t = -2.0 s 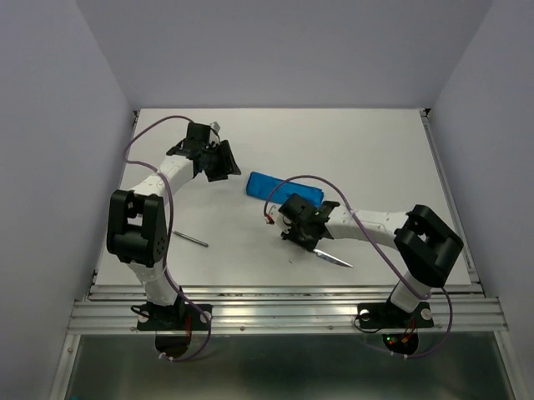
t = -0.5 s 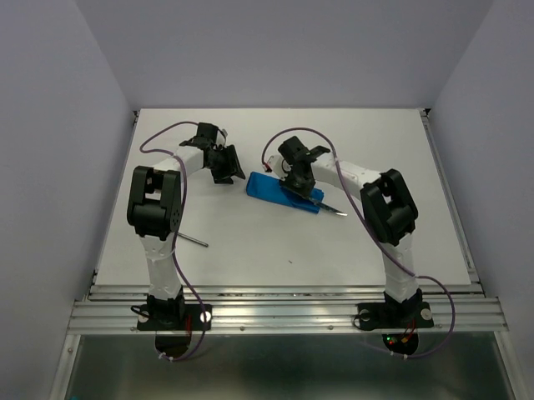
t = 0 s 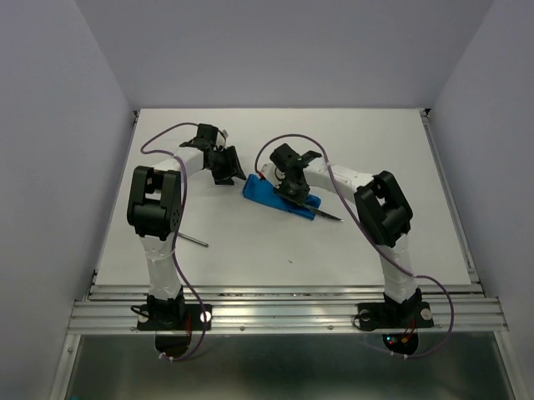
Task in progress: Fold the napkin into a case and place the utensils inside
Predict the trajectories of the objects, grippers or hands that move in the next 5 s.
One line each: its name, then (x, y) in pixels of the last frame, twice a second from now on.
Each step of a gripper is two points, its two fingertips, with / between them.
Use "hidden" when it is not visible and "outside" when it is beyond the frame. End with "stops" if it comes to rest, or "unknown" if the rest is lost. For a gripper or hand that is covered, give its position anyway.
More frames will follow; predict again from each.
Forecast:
blue folded napkin: (281, 198) (278, 206) (279, 205) (280, 205) (281, 204) (283, 204) (287, 205) (290, 216) (291, 230) stops
metal knife: (312, 208) (308, 217) (300, 212) (293, 208) (293, 204) (294, 204) (298, 206) (303, 218) (305, 234) stops
robot's left gripper: (234, 183)/(245, 179) (234, 188)/(245, 184) (237, 189)/(248, 185) (237, 189)/(248, 185) (238, 189)/(248, 186) (238, 190)/(248, 186) (244, 192)/(254, 189) (247, 196)/(258, 193) (244, 211)/(255, 208) stops
robot's right gripper: (297, 205)/(298, 204) (292, 212)/(293, 210) (284, 207)/(285, 206) (279, 204)/(280, 203) (278, 201)/(280, 196) (284, 195)/(290, 184) (302, 175)/(310, 172) (305, 201)/(312, 199) (307, 214)/(314, 212) (296, 228)/(302, 223) (300, 236)/(305, 231)

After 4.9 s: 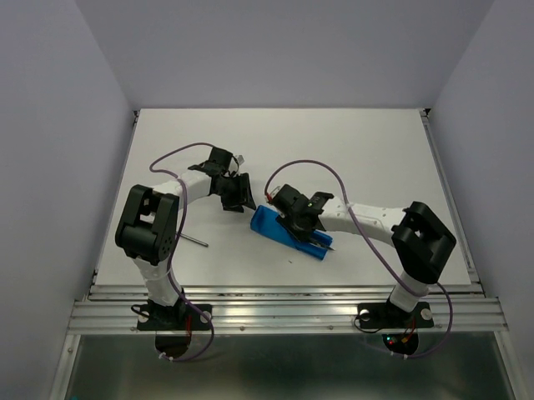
blue folded napkin: (291, 233) (291, 233) (291, 233) (292, 233) (293, 233) (295, 231) (295, 229) (296, 226) (297, 223) stops
metal knife: (305, 237) (305, 237) (304, 237) (302, 236) (301, 232) (301, 229) (301, 226) (302, 223) stops
robot's left gripper: (244, 210)/(256, 208) (245, 210)/(256, 207) (245, 210)/(256, 207) (245, 210)/(256, 208) (249, 214)/(260, 211) (249, 214)/(259, 211) (249, 214)/(260, 212) (250, 214)/(260, 212) (248, 212)/(259, 210) (219, 182)/(230, 178) (161, 180)/(173, 173)
robot's right gripper: (300, 235)/(305, 230) (298, 236)/(303, 231) (297, 234)/(299, 232) (297, 231)/(298, 230) (295, 226)/(296, 225) (294, 221)/(295, 219) (295, 218)/(296, 217) (295, 217)/(299, 209) (300, 210)/(309, 199) (272, 215)/(282, 206) (210, 247)/(218, 236)

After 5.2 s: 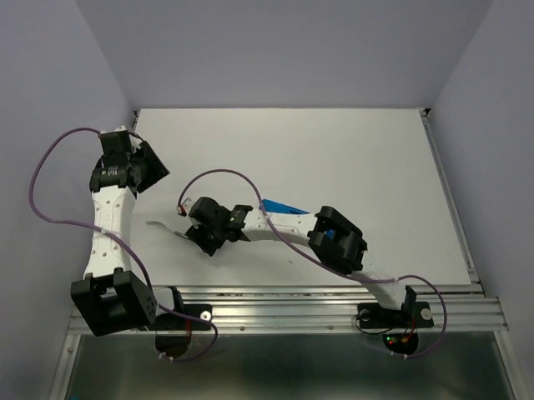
metal fork: (177, 233) (213, 205) (249, 177) (290, 165) (347, 186) (370, 196) (370, 200) (370, 203) (367, 191) (366, 187) (366, 187)
robot's left gripper: (156, 180)/(168, 172) (155, 184)/(167, 175) (157, 185)/(168, 176) (161, 183)/(172, 175) (165, 185)/(176, 177) (168, 186)/(179, 178) (169, 186)/(180, 178) (172, 186)/(183, 179) (172, 188)/(183, 180) (173, 188)/(184, 180) (187, 191)/(199, 185)
robot's right gripper: (204, 248)/(212, 238) (192, 230)/(192, 230) (242, 200)/(242, 200) (302, 174)/(302, 174) (358, 197)/(358, 197) (358, 198)/(359, 213) (354, 184)/(366, 199) (344, 206)/(363, 216) (328, 188)/(347, 196) (338, 164)/(358, 168) (355, 184)/(372, 180)

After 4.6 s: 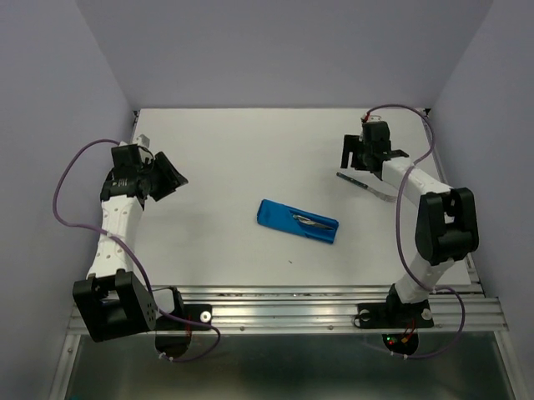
blue folded napkin: (297, 222) (297, 222) (297, 222) (297, 222) (297, 222) (297, 222) (294, 222) (289, 224) (286, 230) (285, 234) (285, 234)
metal knife: (302, 219) (302, 219) (302, 219) (302, 219) (302, 219) (302, 219) (299, 220) (294, 222) (291, 228) (290, 233) (290, 234)
metal fork: (366, 187) (366, 187) (363, 190) (354, 207) (343, 228) (337, 240) (330, 240) (319, 237) (305, 235) (296, 233) (294, 235)
robot's left gripper: (176, 188)/(187, 180) (189, 191)/(201, 185) (204, 189)/(216, 183) (234, 200)/(246, 196) (243, 204)/(255, 201) (247, 205)/(259, 202) (250, 206)/(261, 202) (251, 207)/(262, 204) (251, 211)/(263, 207) stops
robot's right gripper: (346, 162)/(368, 163) (356, 184)/(371, 181) (361, 183)/(361, 183) (344, 185)/(344, 185) (327, 221)/(327, 221) (327, 232)/(327, 232) (322, 234)/(322, 234) (307, 230)/(307, 230) (295, 231)/(295, 231) (281, 230)/(282, 228) (288, 229)/(291, 223)

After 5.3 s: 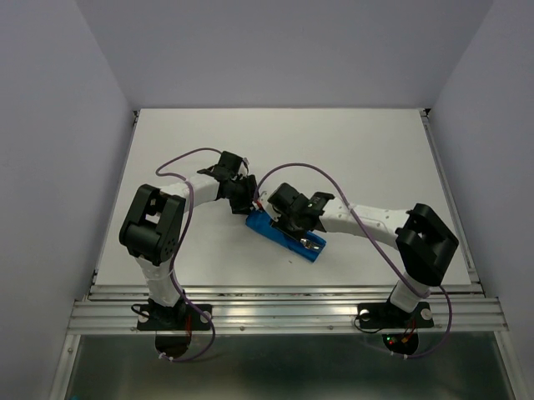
robot's left gripper: (253, 213)/(264, 209) (252, 213)/(264, 209) (249, 213)/(260, 209) (242, 216)/(253, 212) stops
robot's right gripper: (292, 235)/(296, 229) (292, 238)/(295, 233) (291, 236)/(292, 235) (290, 237)/(291, 236) (284, 238)/(285, 237) (282, 244)/(283, 243) (283, 241)/(287, 237) (306, 242)/(306, 241) (318, 256)/(318, 256) (314, 263)/(314, 263) (310, 261)/(310, 261)

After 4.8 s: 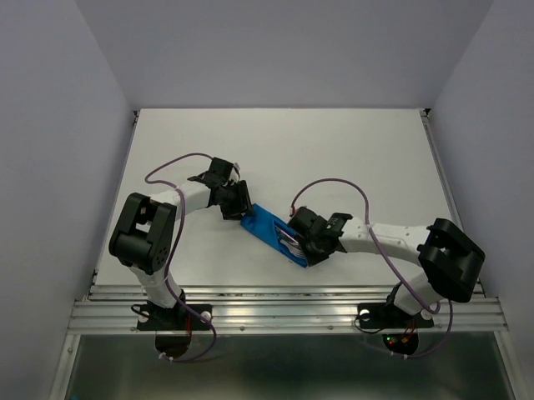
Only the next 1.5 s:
robot's left gripper: (243, 218)/(254, 214) (243, 218)/(254, 214) (237, 211)/(249, 207) (244, 207)/(257, 205)
robot's right gripper: (310, 261)/(310, 261) (310, 261)/(310, 261) (316, 252)/(320, 250) (323, 232)/(348, 234)

